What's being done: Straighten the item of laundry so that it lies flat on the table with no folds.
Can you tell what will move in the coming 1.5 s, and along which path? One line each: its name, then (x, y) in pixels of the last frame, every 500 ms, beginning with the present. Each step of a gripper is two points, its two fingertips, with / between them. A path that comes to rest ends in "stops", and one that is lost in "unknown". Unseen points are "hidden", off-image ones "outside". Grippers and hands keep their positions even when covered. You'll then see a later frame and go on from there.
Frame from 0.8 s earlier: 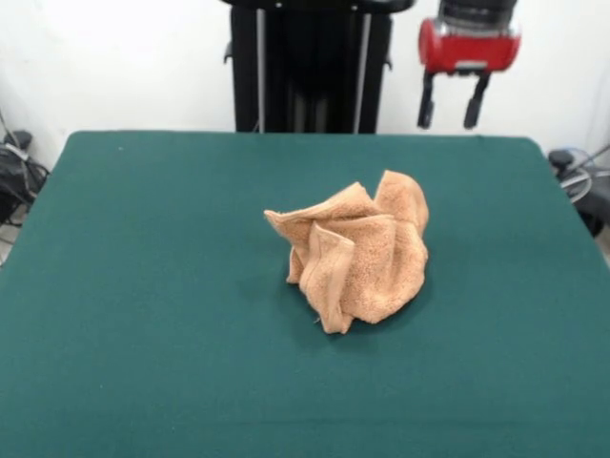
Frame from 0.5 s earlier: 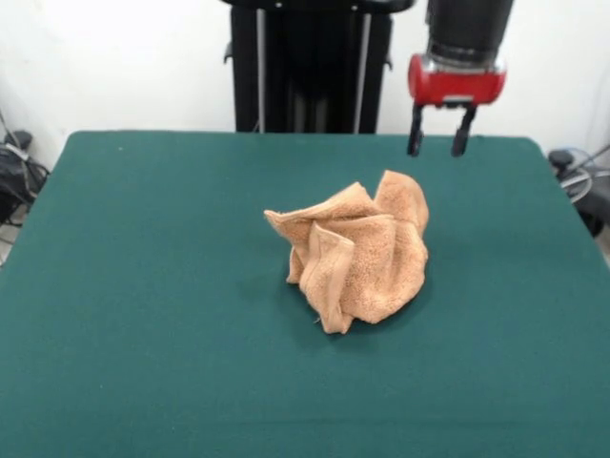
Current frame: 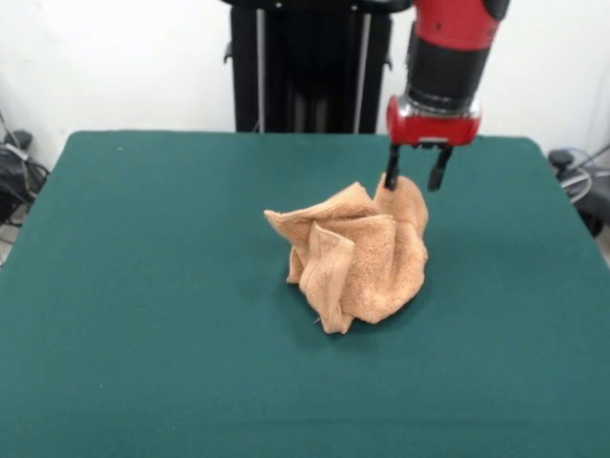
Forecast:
gripper: (427, 190)/(397, 190) (405, 212)/(375, 212) (392, 221)/(362, 220) (395, 217)/(365, 216)

